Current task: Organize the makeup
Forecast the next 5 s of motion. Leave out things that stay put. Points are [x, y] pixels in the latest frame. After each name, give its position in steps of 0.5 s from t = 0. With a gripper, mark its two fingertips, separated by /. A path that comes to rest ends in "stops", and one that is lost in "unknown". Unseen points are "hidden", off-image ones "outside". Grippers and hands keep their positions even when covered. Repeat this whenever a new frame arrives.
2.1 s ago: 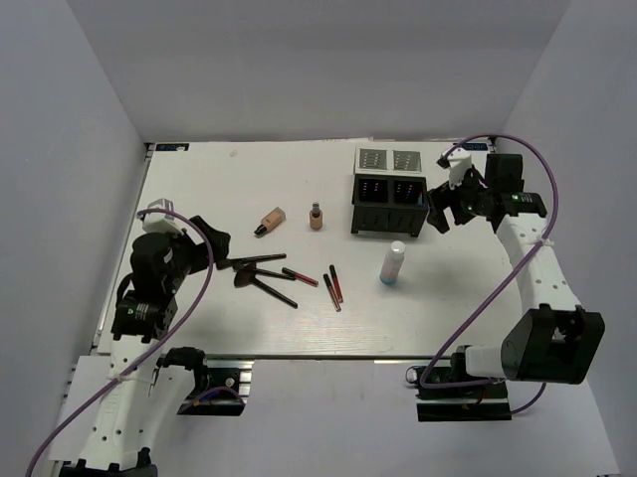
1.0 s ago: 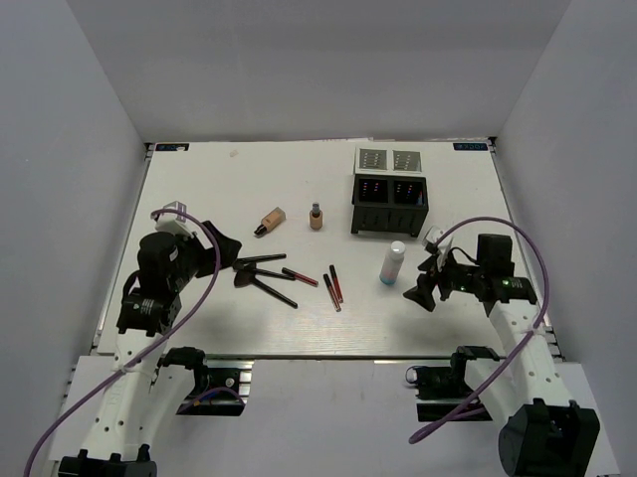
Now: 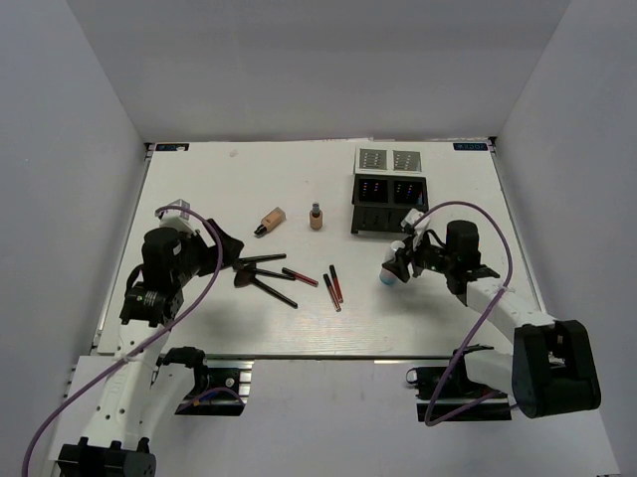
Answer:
white bottle with pink and blue base: [392, 262] [389, 227] [382, 153] [375, 132] [377, 149] [378, 155] stops
robot's left gripper: [215, 252]/[241, 243] [217, 248]/[243, 239] [220, 246]/[246, 237] [217, 245]/[243, 236] [218, 246]/[244, 236] [220, 253]/[244, 240] [230, 245]/[245, 236] [247, 227]/[267, 224] [250, 220]/[271, 223] [238, 225]/[258, 223] [225, 254]/[245, 245]
robot's right gripper: [383, 262]/[394, 247] [379, 227]/[388, 214] [369, 144]/[380, 134] [367, 125]/[380, 117] [368, 146]/[381, 138] [366, 145]/[383, 134] [374, 136]/[385, 130] [379, 159]/[395, 146] [379, 194]/[391, 178] [359, 239]/[360, 218] [316, 227]/[321, 203]

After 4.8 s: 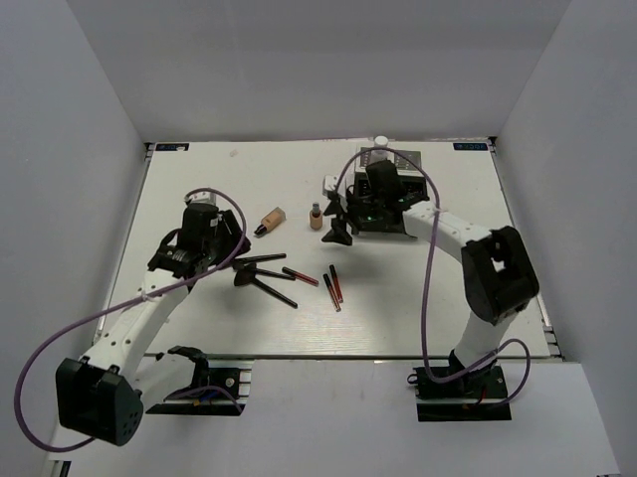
small foundation pump bottle: [316, 217] [316, 217] [316, 217] [316, 219] [353, 177] [398, 152] [408, 150] [406, 160] [402, 164] stops
beige foundation tube with black cap: [270, 222] [270, 222] [270, 222] [270, 222] [270, 222] [270, 222] [270, 222] [270, 222] [270, 222] [271, 221] [299, 188]
robot's left gripper: [228, 250]/[248, 242] [220, 265]/[242, 254] [219, 267]/[242, 255] [219, 267]/[241, 256] [228, 258]/[249, 249] [233, 245]/[255, 242] [236, 243]/[259, 242] [240, 229]/[263, 230] [251, 214]/[275, 219] [264, 222]/[277, 225] [281, 201]/[292, 203]
robot's right gripper: [321, 238]/[324, 214] [306, 209]/[313, 187] [309, 222]/[315, 203] [310, 221]/[313, 211] [325, 171]/[330, 158] [401, 156]/[411, 148] [401, 148]/[411, 142] [401, 156]/[414, 148] [402, 160]/[418, 151] [419, 156]/[436, 147] [421, 170]/[437, 163]

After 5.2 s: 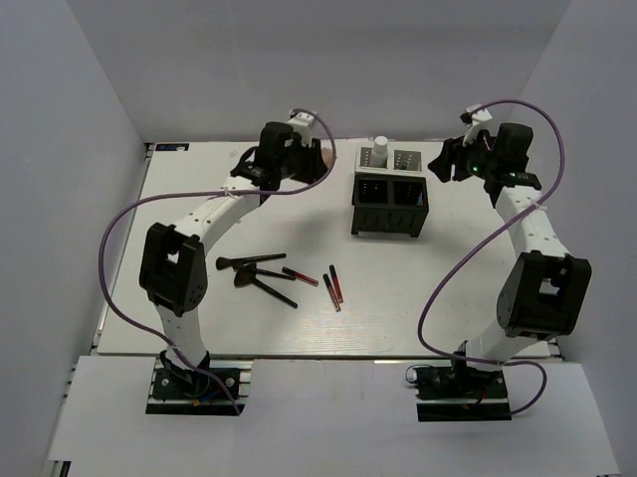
beige foundation tube with black cap: [320, 162] [380, 143] [409, 156] [406, 157] stops
robot's left gripper: [317, 167]/[327, 170] [378, 144]/[386, 145] [406, 160]/[414, 159] [408, 161]/[414, 156] [405, 163]/[411, 156] [404, 165]/[409, 157] [406, 169]/[410, 160] [405, 168]/[408, 158] [406, 168]/[410, 153] [408, 168]/[413, 151] [410, 168]/[414, 156]
robot's right gripper: [430, 164]/[446, 158] [451, 158]/[469, 154] [461, 164]/[478, 162] [459, 166]/[476, 164] [457, 170]/[473, 169] stops

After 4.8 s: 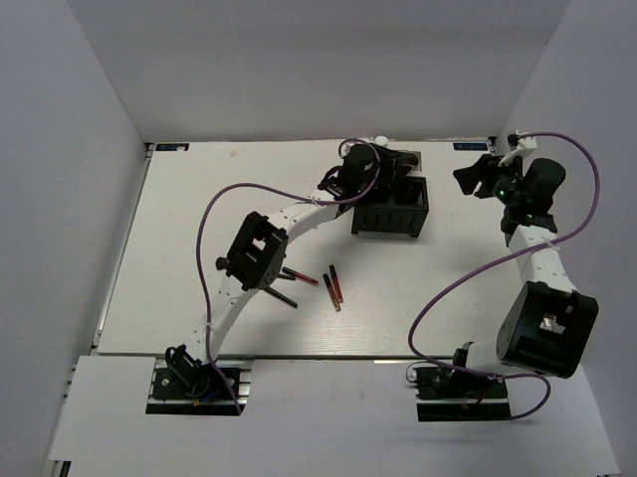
robot's left gripper: [410, 166]/[413, 155] [413, 170]/[416, 158] [415, 170]/[419, 152] [415, 175]/[421, 157] [367, 172]/[384, 158] [267, 222]/[289, 207] [257, 240]/[278, 223] [257, 240]/[279, 223] [257, 241]/[278, 224] [254, 246]/[276, 228] [254, 255]/[258, 253]
robot's right gripper: [456, 170]/[472, 169] [455, 172]/[472, 170] [455, 172]/[471, 170] [450, 174]/[467, 171] [435, 161]/[450, 152] [412, 146]/[428, 138] [404, 157]/[420, 147] [407, 154]/[423, 144] [408, 154]/[425, 144] [403, 157]/[420, 147] [411, 163]/[415, 159]

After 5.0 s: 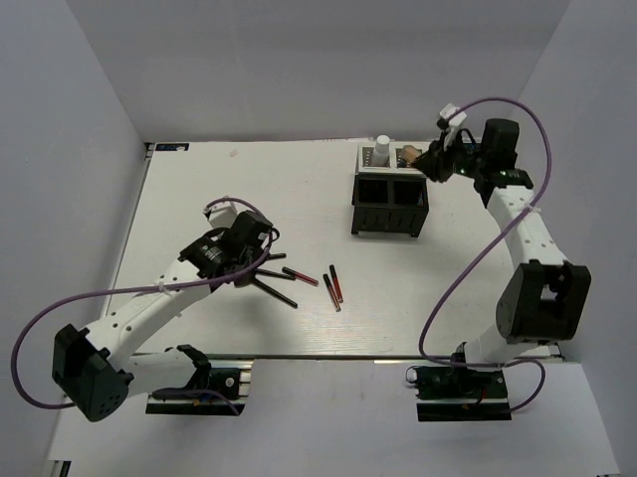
medium black makeup brush: [251, 259] [251, 259] [251, 259] [251, 259] [249, 255] [244, 250] [295, 171] [361, 154] [370, 155] [372, 176] hidden
robot's left gripper: [254, 255]/[257, 253] [247, 268]/[261, 250] [257, 253]/[261, 237] [261, 258]/[264, 243] [258, 264]/[261, 250] [252, 252]/[252, 249] [286, 184]/[289, 182] [363, 167]/[367, 168] [368, 164]/[371, 165] [370, 178]/[380, 180] [363, 171]/[385, 175]
robot's right gripper: [411, 163]/[415, 159] [379, 222]/[381, 214] [370, 236]/[370, 236] [371, 236]/[371, 236] [373, 234]/[373, 234] [375, 233]/[375, 233] [385, 214]/[385, 214] [417, 185]/[417, 185] [425, 185]/[425, 185] [425, 187]/[425, 187] [417, 190]/[417, 190]

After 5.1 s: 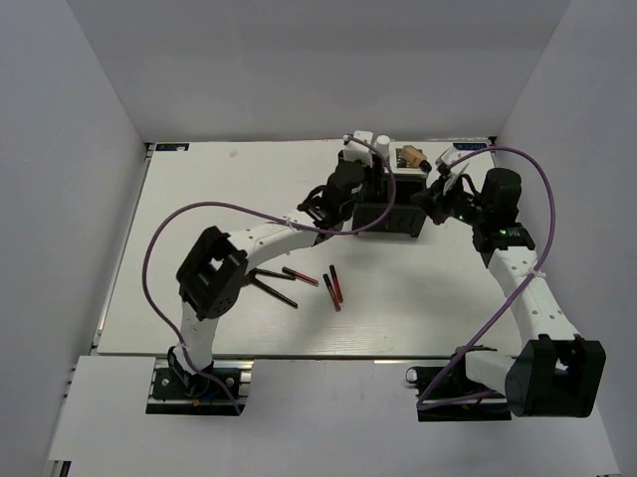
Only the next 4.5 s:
thin black makeup brush: [264, 272] [264, 272] [264, 272] [264, 272] [262, 269] [289, 209] [342, 184] [359, 173] [363, 182] [365, 186]
red lip gloss with black cap: [300, 276] [300, 276] [300, 276] [300, 276] [317, 257] stops
robot's left gripper: [364, 165]/[382, 168] [246, 209]/[258, 199] [207, 291]/[219, 267] [207, 300]/[219, 274] [218, 317]/[234, 293] [237, 319]/[254, 297] [251, 314]/[270, 293] [256, 309]/[275, 289] [254, 306]/[274, 287] [253, 300]/[267, 285]
robot's right gripper: [411, 196]/[411, 196] [343, 251]/[343, 244] [267, 268]/[270, 253] [265, 278]/[267, 265] [261, 269]/[261, 269] [282, 214]/[282, 213] [349, 181]/[349, 180] [360, 162]/[360, 161] [365, 178]/[370, 165] [383, 185]/[389, 170]

